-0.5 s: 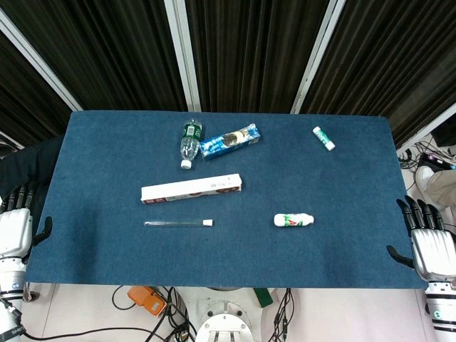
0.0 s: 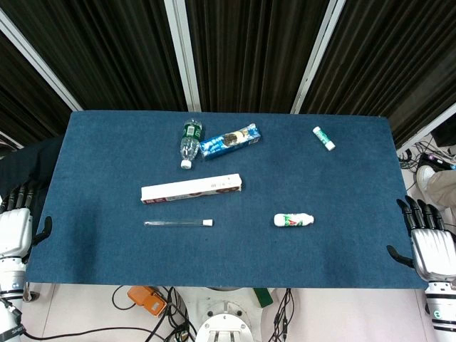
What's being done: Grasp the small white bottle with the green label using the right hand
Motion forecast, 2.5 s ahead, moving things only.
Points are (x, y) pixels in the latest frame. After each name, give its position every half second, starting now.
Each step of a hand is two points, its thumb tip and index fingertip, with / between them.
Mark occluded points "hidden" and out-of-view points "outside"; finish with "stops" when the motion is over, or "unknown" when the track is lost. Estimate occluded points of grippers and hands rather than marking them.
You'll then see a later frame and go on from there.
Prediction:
right robot hand: (389, 248)/(398, 201) (348, 240)/(345, 201) (308, 231)/(299, 203) (291, 230)/(285, 208) (291, 226)/(287, 208) (288, 220)/(286, 204)

